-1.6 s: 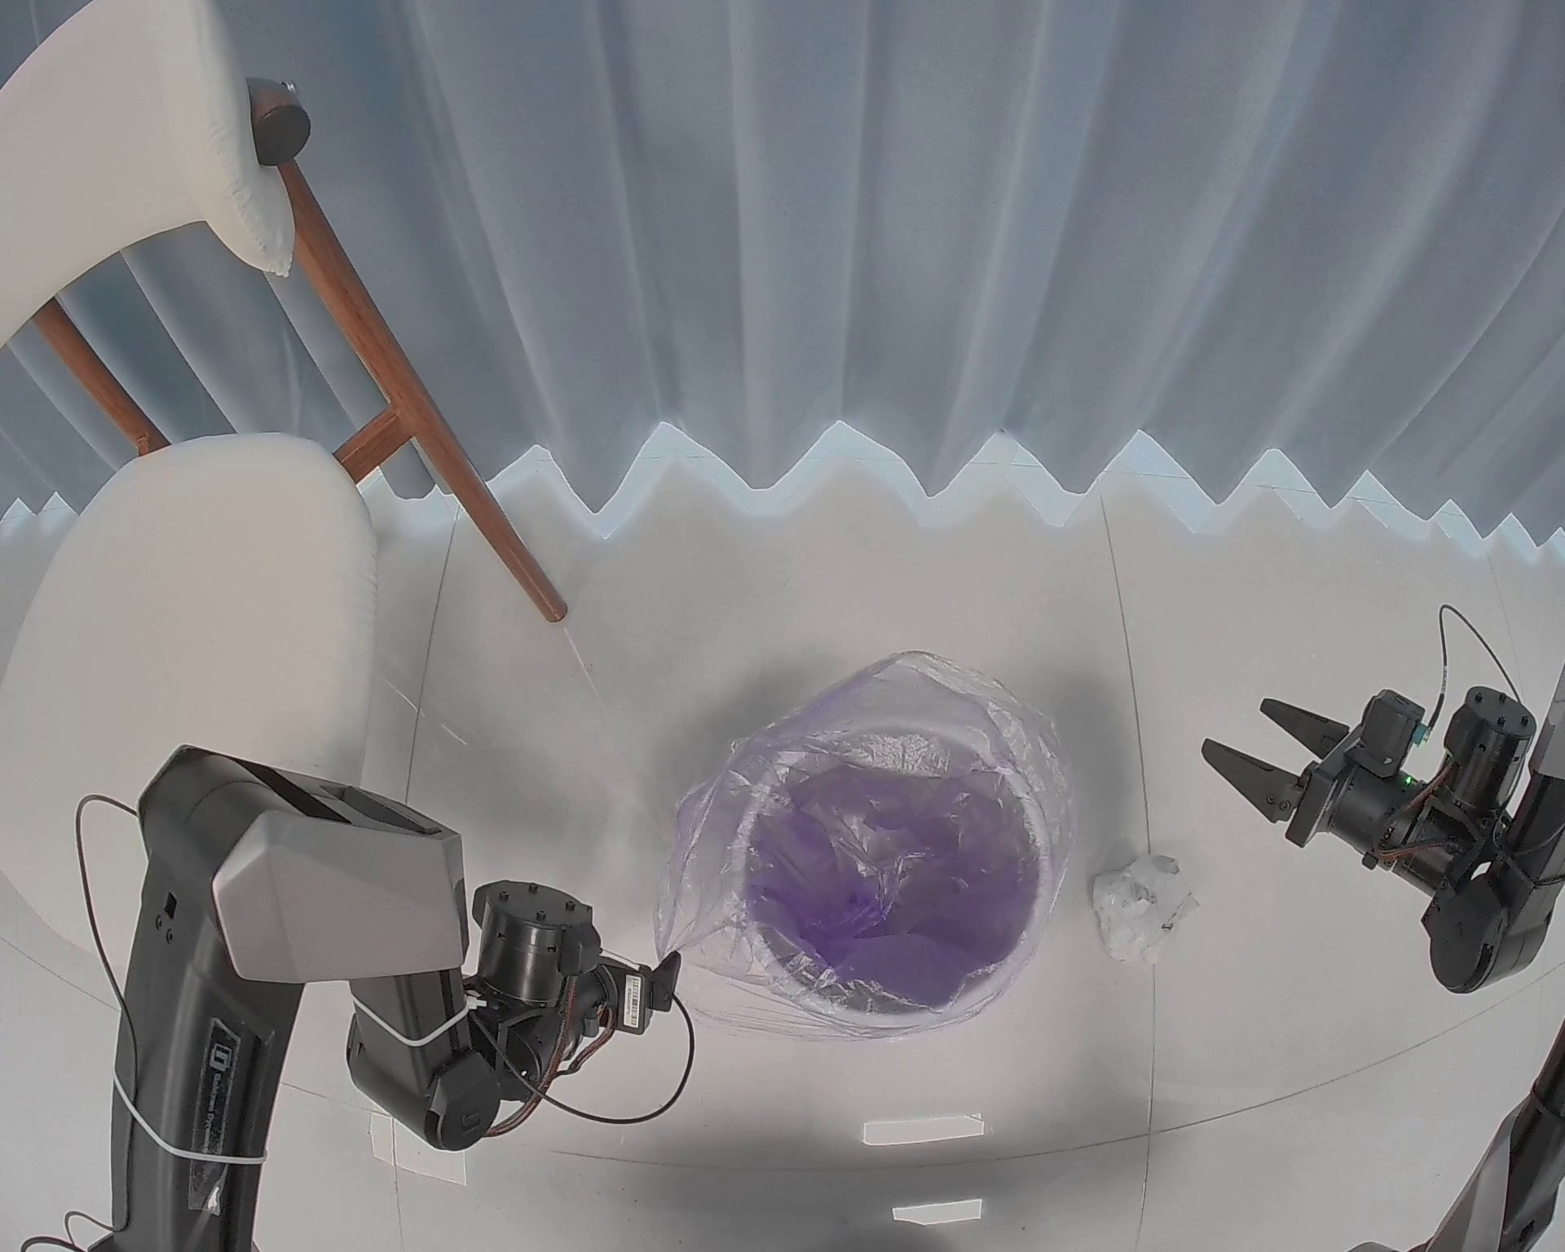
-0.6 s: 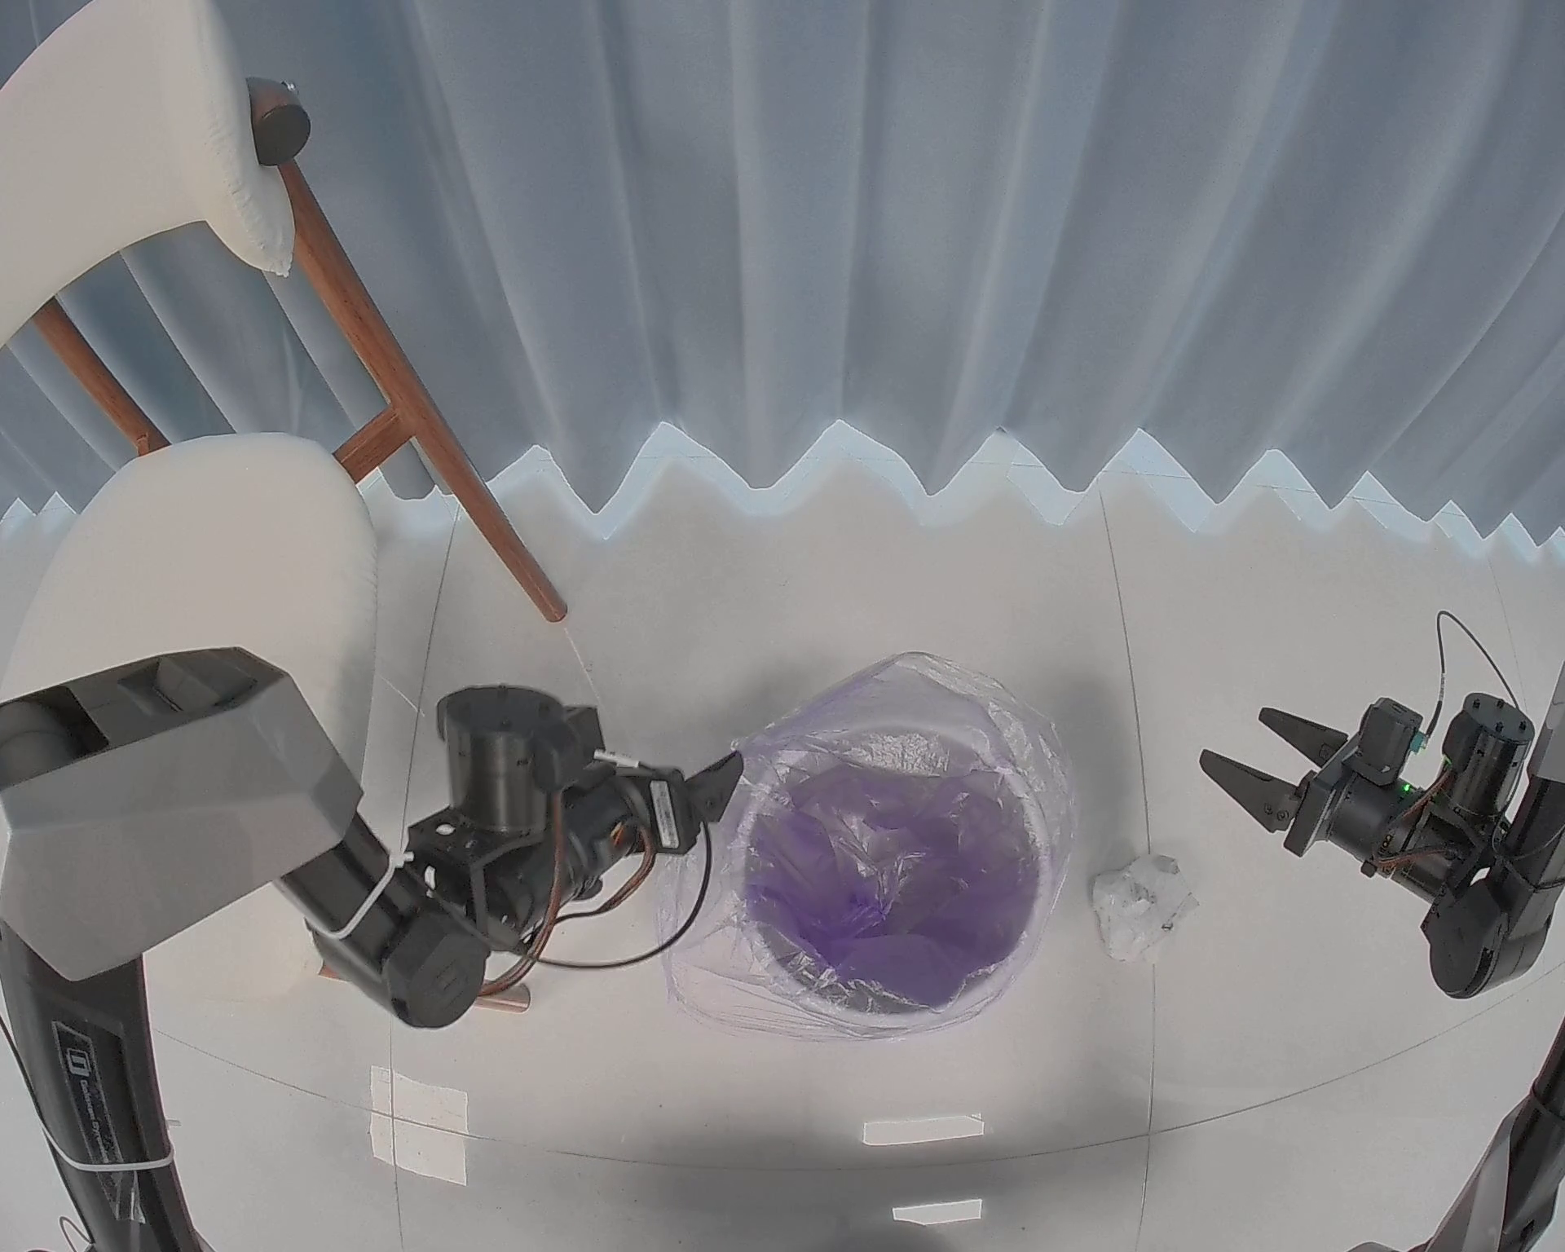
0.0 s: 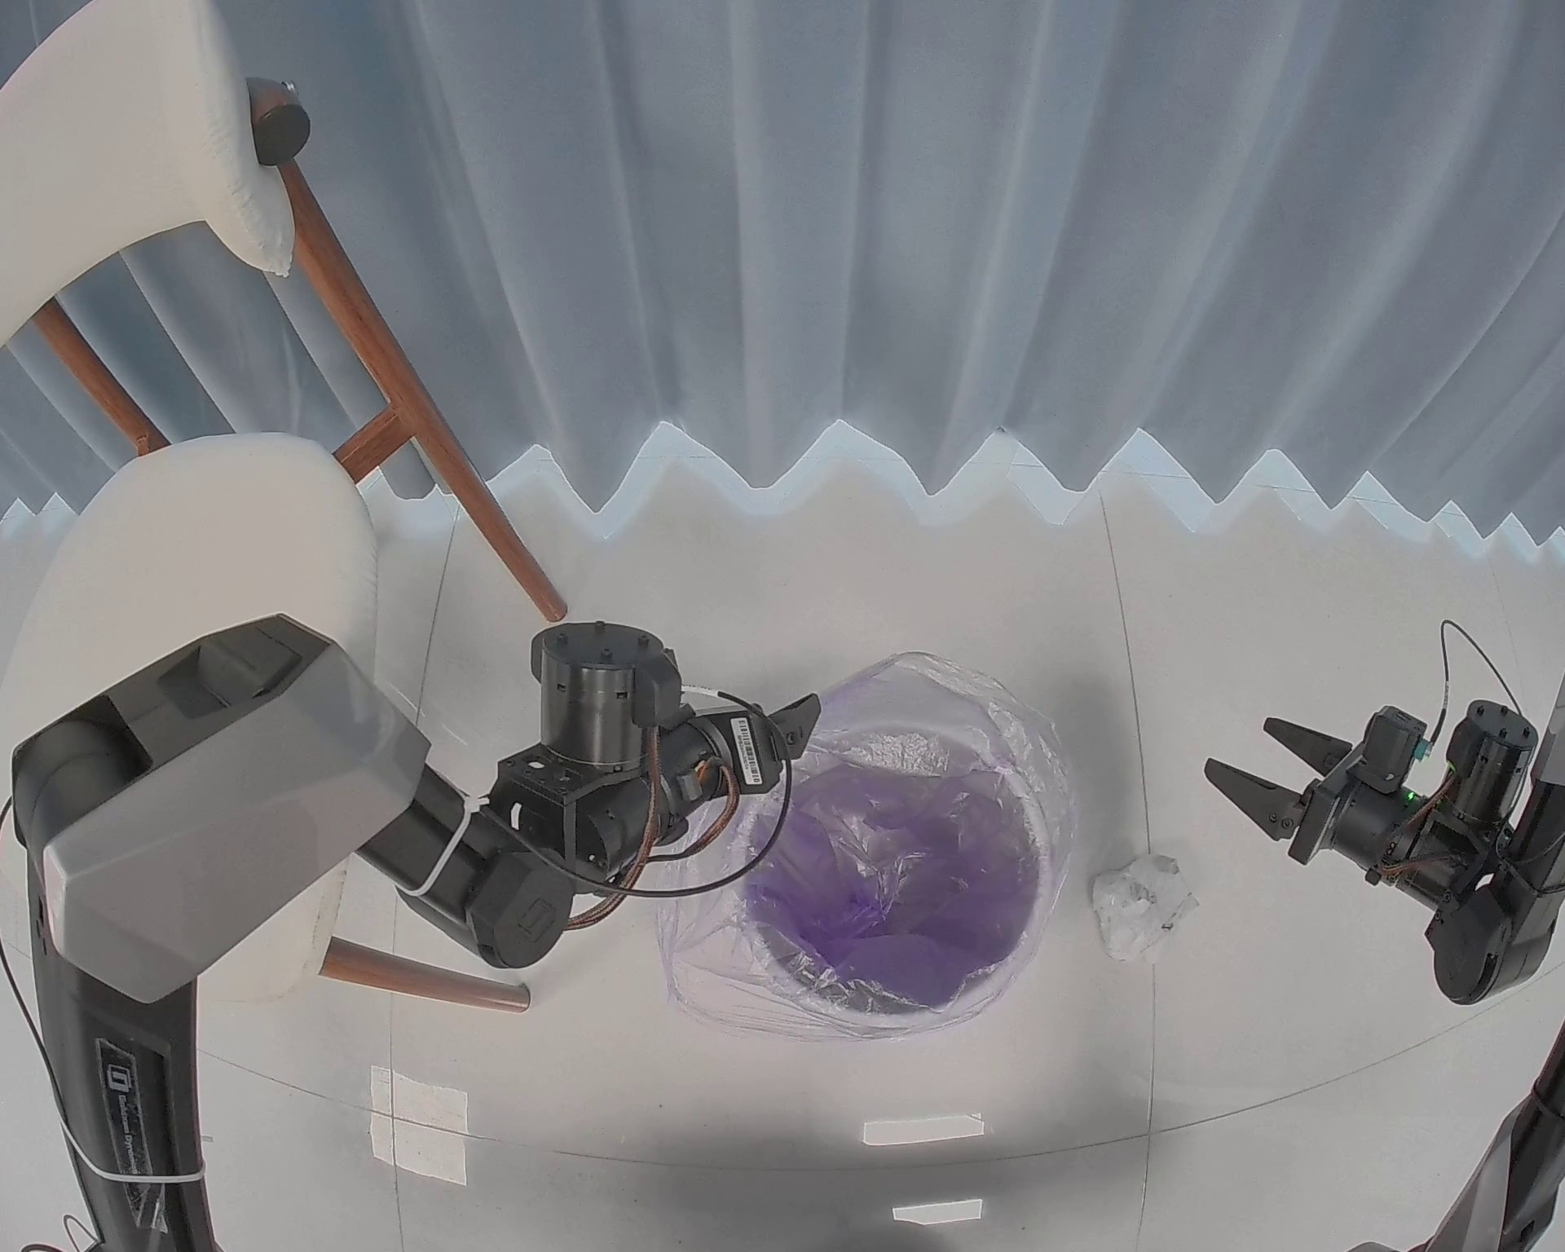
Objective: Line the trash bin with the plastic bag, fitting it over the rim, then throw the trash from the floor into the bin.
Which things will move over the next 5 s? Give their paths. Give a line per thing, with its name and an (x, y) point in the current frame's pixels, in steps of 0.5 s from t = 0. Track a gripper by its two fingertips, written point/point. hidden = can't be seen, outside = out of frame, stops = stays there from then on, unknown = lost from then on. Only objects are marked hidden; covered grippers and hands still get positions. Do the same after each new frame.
white trash bin: (890, 871) (885, 860) (880, 850) (891, 843) (900, 841) (900, 841) (900, 841) (900, 841) (900, 841) (916, 865) (988, 866)
purple plastic bag: (875, 858) (870, 848) (865, 838) (876, 829) (885, 827) (885, 827) (885, 827) (885, 827) (885, 827) (905, 870) (967, 877)
robot's left gripper: (691, 718)/(808, 704) (691, 763)/(809, 756) (684, 751)/(793, 738) (688, 766)/(795, 748) (724, 774)/(848, 762) (564, 656)/(703, 626) (321, 706)/(429, 661) (252, 743)/(344, 694) (240, 750)/(330, 701) (248, 749)/(342, 712) (364, 769)/(445, 736)
robot's right gripper: (1214, 770)/(1270, 733) (1212, 779)/(1268, 742) (1211, 792)/(1267, 755) (1211, 801)/(1267, 764) (1221, 787)/(1280, 759) (1244, 772)/(1306, 764) (1222, 909)/(1287, 894) (1066, 888)/(1144, 881) (990, 845)/(1075, 838) (1000, 848)/(1022, 844) (1103, 771)/(1115, 769)

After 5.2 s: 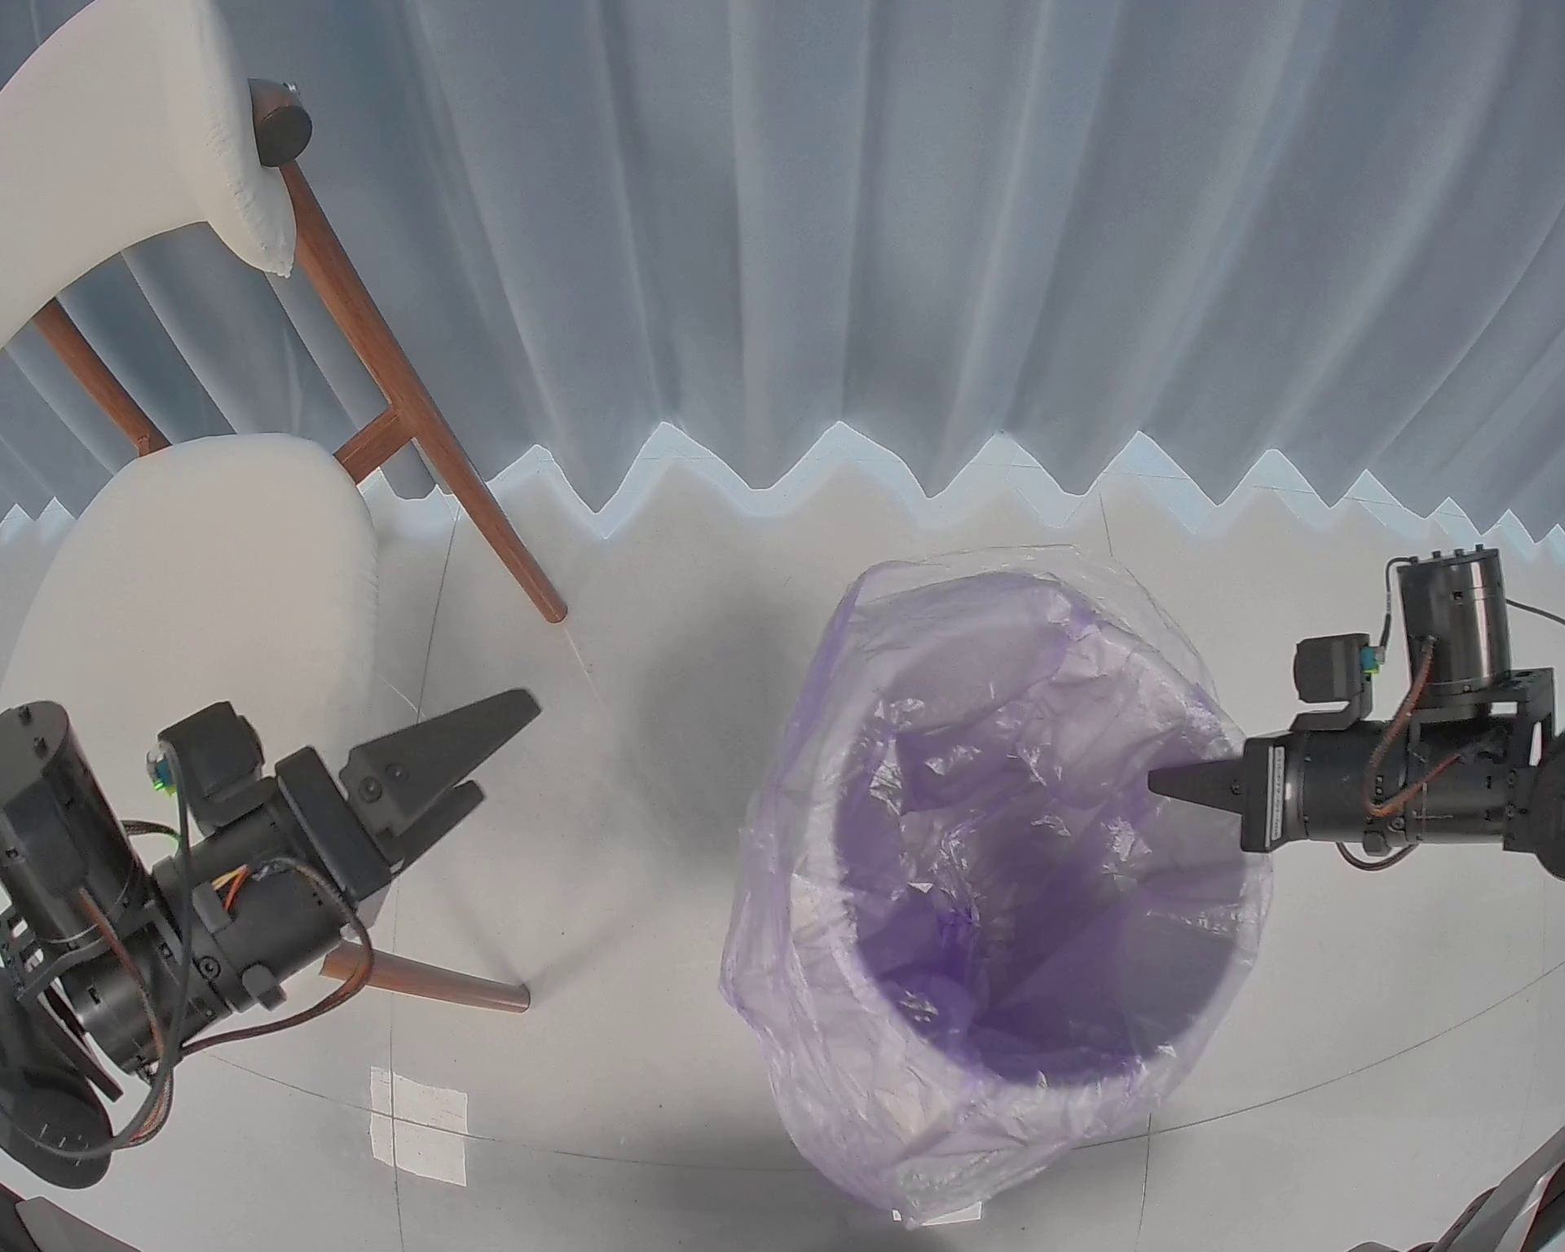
white trash bin: (1022, 863) (1061, 895) (1052, 910) (1060, 885) (1070, 867) (1074, 860) (1070, 865) (1066, 863) (1065, 835) (1064, 807) (1064, 812)
purple plastic bag: (995, 875) (1037, 897) (1027, 910) (1036, 896) (1040, 886) (1040, 885) (1037, 889) (1033, 890) (1029, 877) stops
robot's left gripper: (477, 787)/(529, 706) (682, 832)/(740, 753) (748, 852)/(825, 779) (791, 794)/(795, 790) (755, 828)/(759, 824) (692, 865)/(696, 863) (600, 908)/(684, 876) (715, 1041)/(818, 1079) (803, 1028)/(826, 1032) (773, 1066)/(779, 1066) (711, 1084)/(806, 1109)
robot's right gripper: (1158, 785)/(1170, 782) (1207, 806)/(1218, 801) (1198, 817)/(1209, 811) (1202, 793)/(1213, 788) (1218, 750)/(1228, 747) (1222, 737)/(1231, 734) (1222, 750)/(1232, 747) (1207, 756)/(1217, 753) (1207, 748)/(1217, 746) (1208, 709)/(1218, 709) (1208, 718)/(1218, 718)

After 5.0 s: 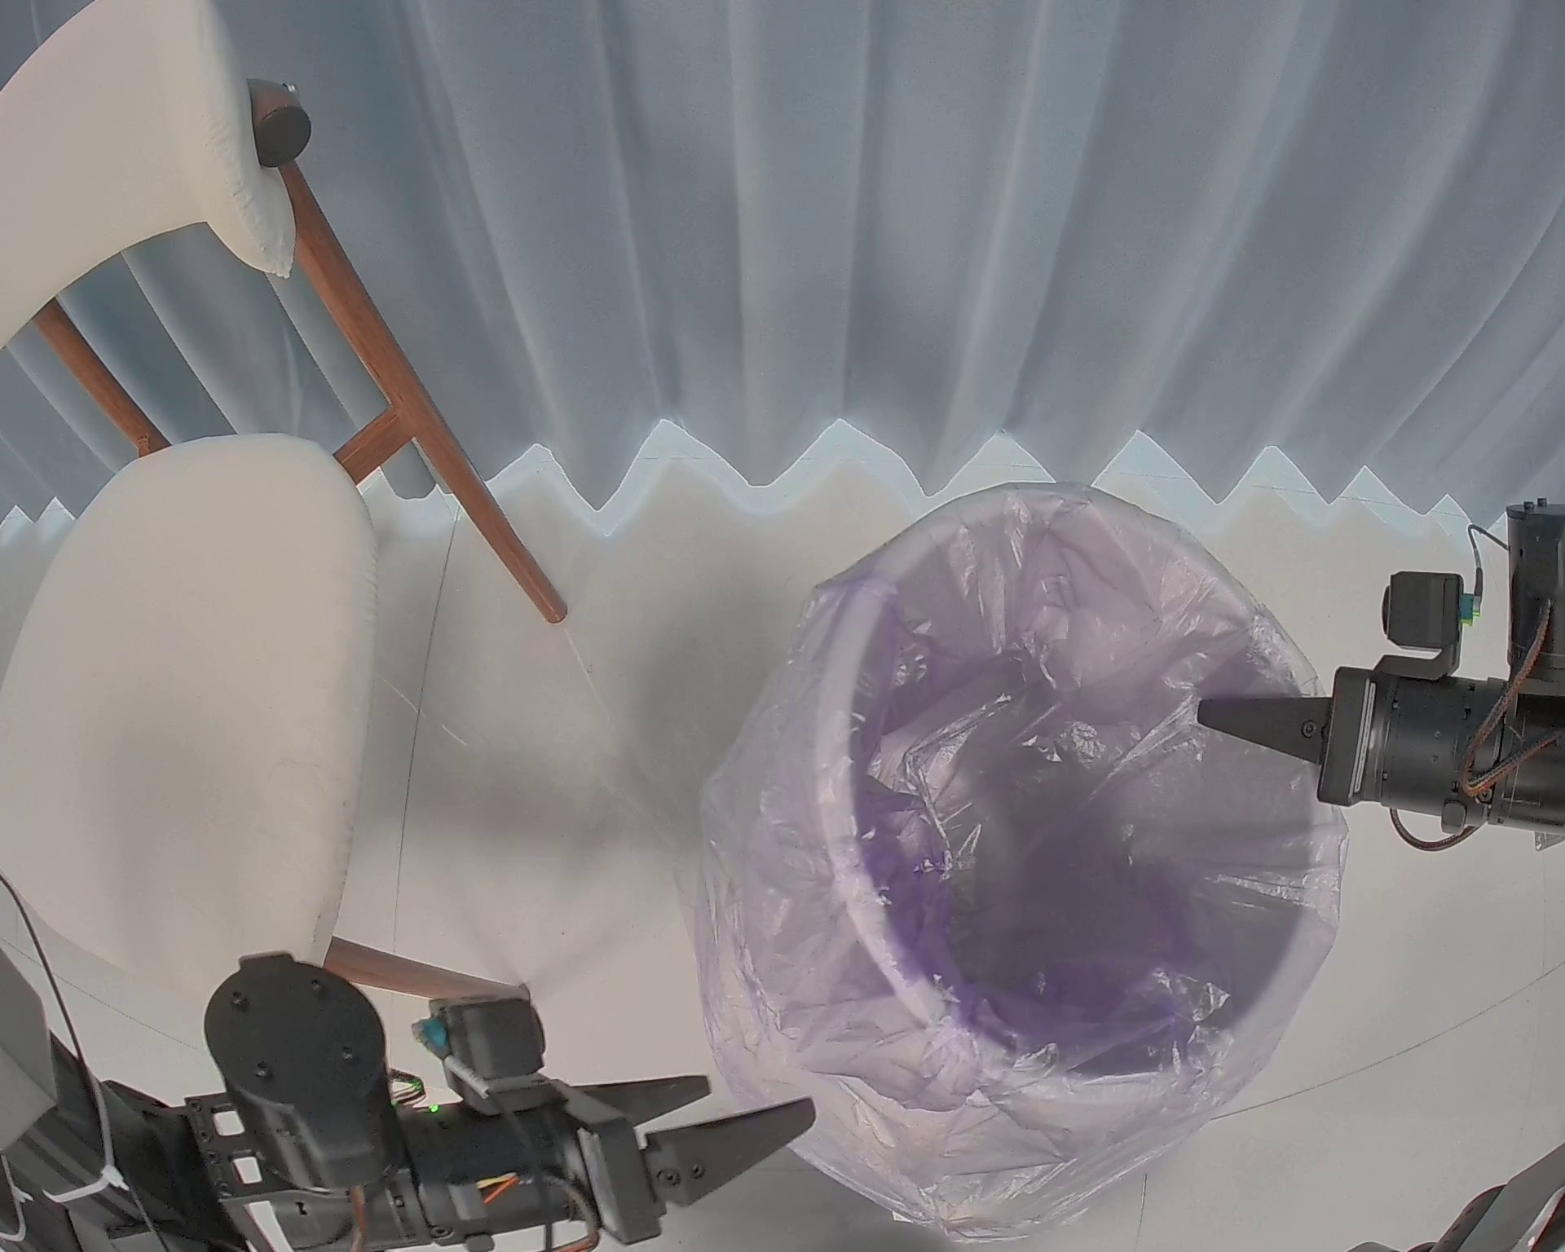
white trash bin: (1064, 812) (1054, 848) (1054, 884) (1054, 920) (1052, 940) (1029, 967) (981, 968) (921, 941) (886, 931) (907, 928) (907, 924)
purple plastic bag: (1025, 868) (1039, 883) (1044, 910) (1049, 938) (1052, 955) (1031, 972) (982, 969) (926, 953) (890, 941) (910, 936) (910, 933)
robot's left gripper: (711, 1084)/(806, 1109) (585, 1030)/(684, 1063) (670, 859)/(821, 868) (748, 898)/(897, 944) (810, 901)/(938, 940) (868, 916)/(886, 921) (803, 891)/(821, 894) (736, 839)/(752, 842) (699, 840)/(714, 844) (718, 840)/(734, 844) (720, 837)/(736, 841)
robot's right gripper: (1208, 718)/(1218, 718) (1204, 745)/(1217, 741) (1213, 775)/(1229, 768) (1186, 810)/(1203, 801) (1178, 828)/(1194, 818) (1148, 830)/(1216, 795) (1184, 831)/(1297, 789) (1200, 766)/(1265, 806) (1202, 806)/(1254, 854) (1159, 773)/(1216, 824) (1134, 781)/(1195, 831)

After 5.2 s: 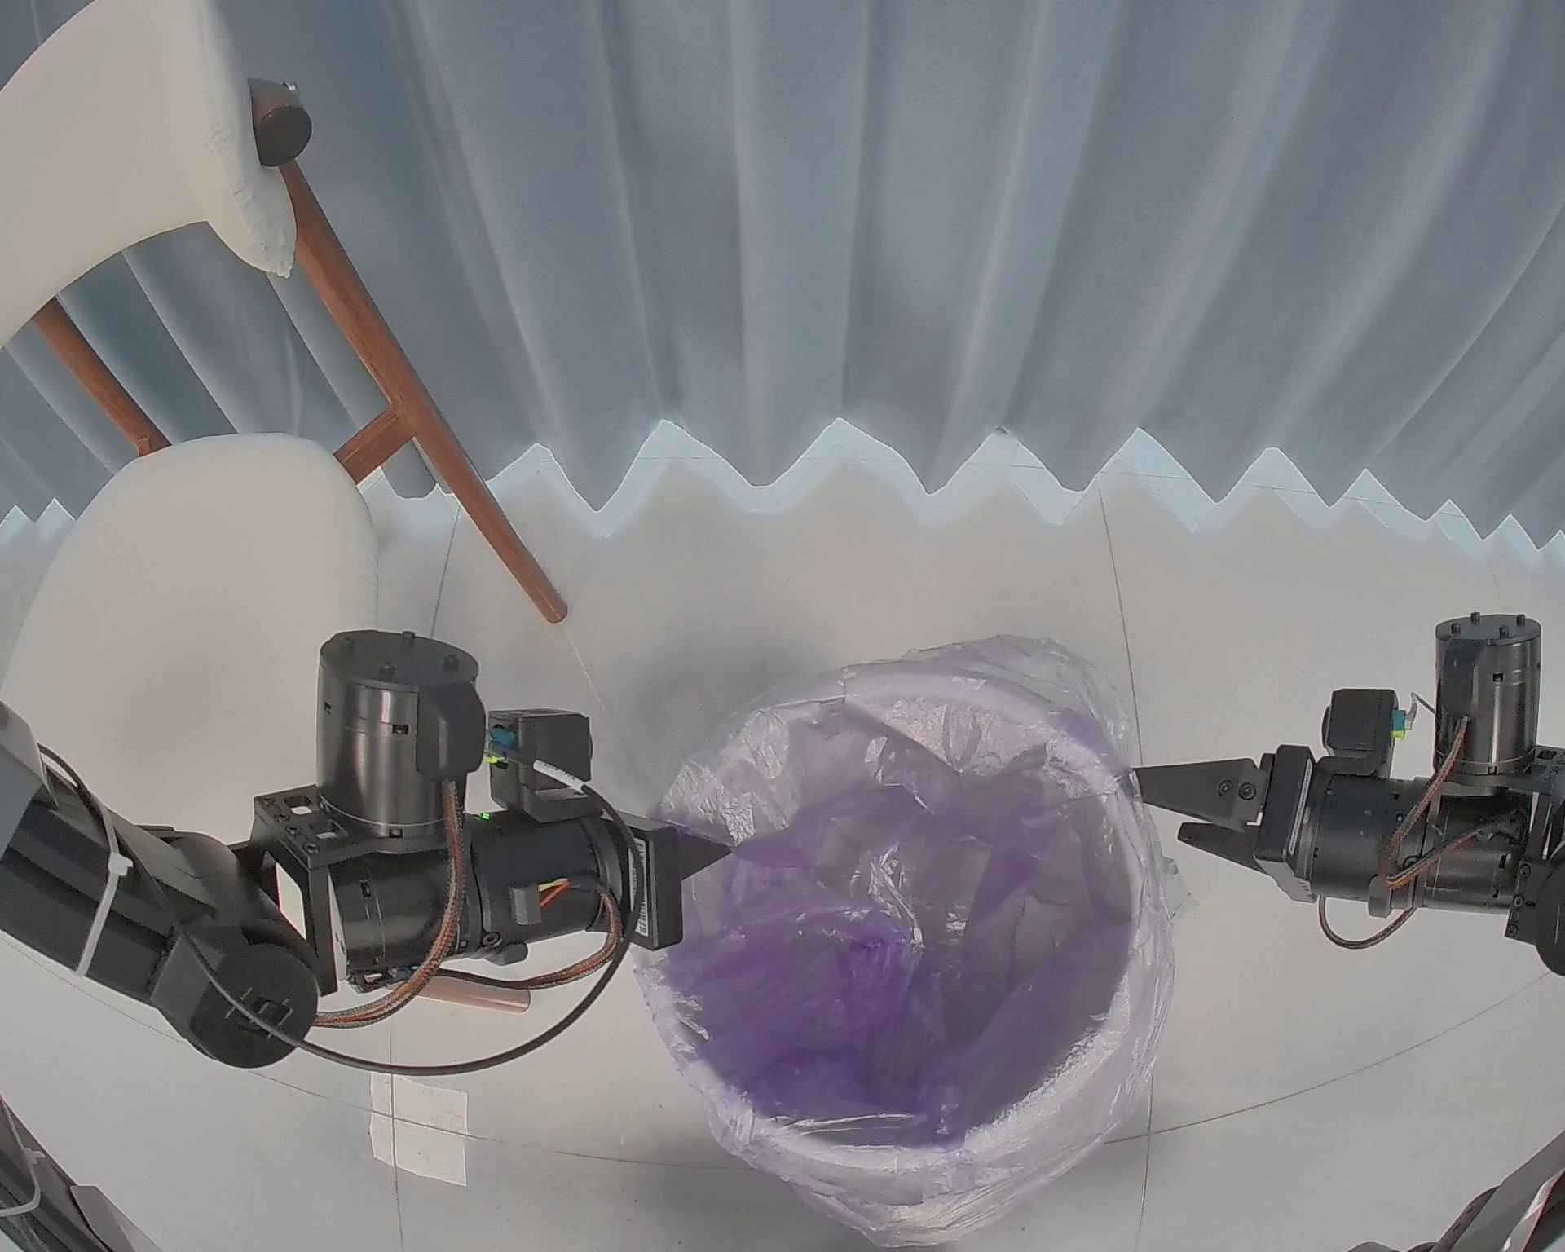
white trash bin: (907, 922) (899, 921) (908, 904) (920, 893) (929, 893) (915, 829) (924, 780) (921, 798) stops
purple plastic bag: (910, 932) (901, 934) (907, 921) (918, 909) (927, 907) (915, 848) (919, 802) (916, 815) stops
robot's left gripper: (721, 831)/(736, 835) (727, 812)/(744, 816) (727, 805)/(744, 808) (755, 773)/(771, 776) (750, 775)/(768, 777) (739, 731)/(756, 732) (778, 710)/(793, 710) (779, 747)/(793, 747) (706, 707)/(829, 703) (491, 627)/(637, 613) (223, 668)/(334, 634)
robot's right gripper: (1125, 793)/(1187, 840) (1114, 829)/(1151, 855) (1141, 841)/(1145, 844) (1119, 819)/(1124, 822) (1126, 817)/(1137, 823) (1226, 740)/(1289, 793) (1286, 748)/(1349, 795) (1287, 763)/(1352, 800) (1266, 784)/(1337, 807) (1234, 824)/(1307, 835) (1165, 856)/(1238, 862)

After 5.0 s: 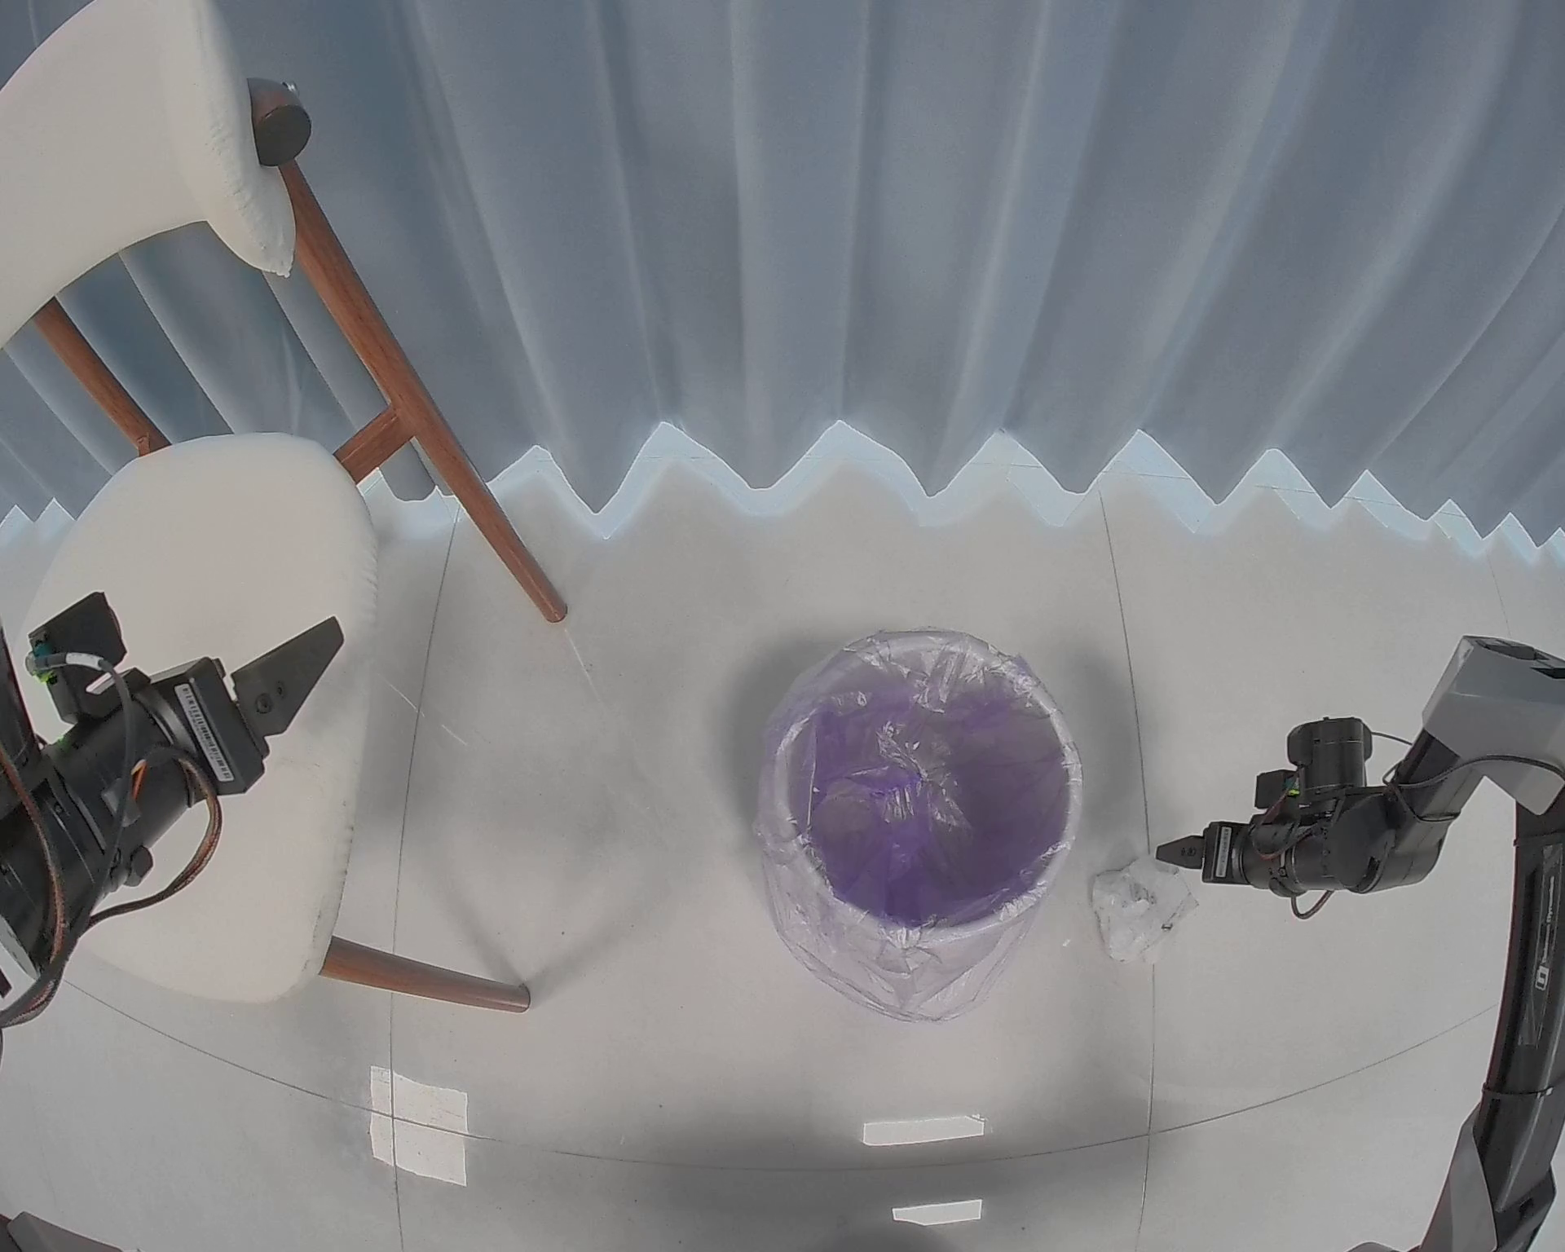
crumpled white trash wad: (1142, 907) (1142, 907) (1139, 912) (1170, 893) (1252, 807) (1205, 756) (1083, 766) (981, 778) (932, 780) (919, 818) (917, 824)
robot's left gripper: (223, 668)/(334, 634) (187, 671)/(294, 635) (180, 658)/(290, 627) (171, 649)/(281, 621) (131, 654)/(234, 625) (84, 854)/(178, 863) (78, 1045)/(183, 1085) (111, 1057)/(226, 1136) (89, 1056)/(202, 1119) (77, 1053)/(189, 1114) (76, 1053)/(188, 1113)
robot's right gripper: (1165, 856)/(1238, 862) (1138, 863)/(1212, 871) (1154, 873)/(1188, 878) (1189, 885)/(1194, 886) (1304, 789)/(1309, 790) (1273, 741)/(1278, 740) (1135, 706)/(1141, 703) (1042, 786)/(1049, 783) (982, 778)/(990, 775) (950, 745)/(1053, 716) (1226, 630)/(1322, 622)

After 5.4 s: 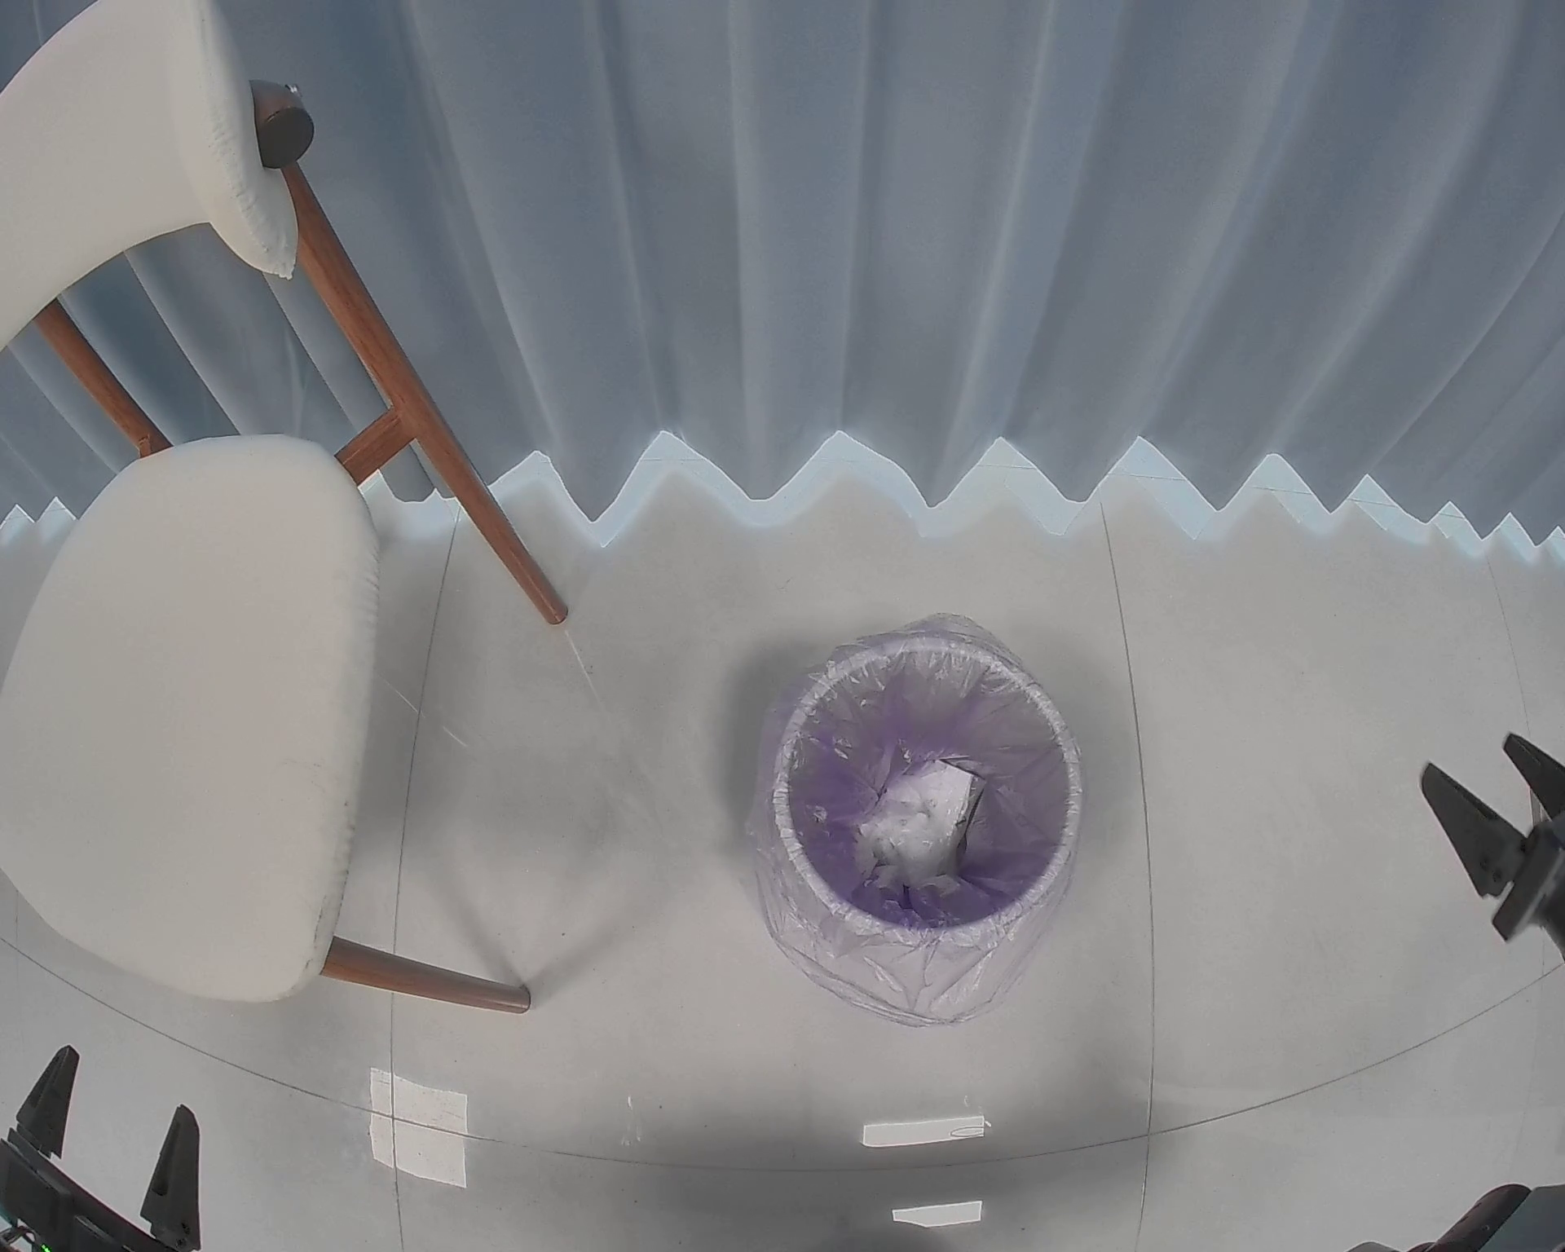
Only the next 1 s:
robot's right gripper: (1430, 778)/(1508, 751) (1457, 1043)/(1539, 985) (1466, 1056)/(1551, 994)

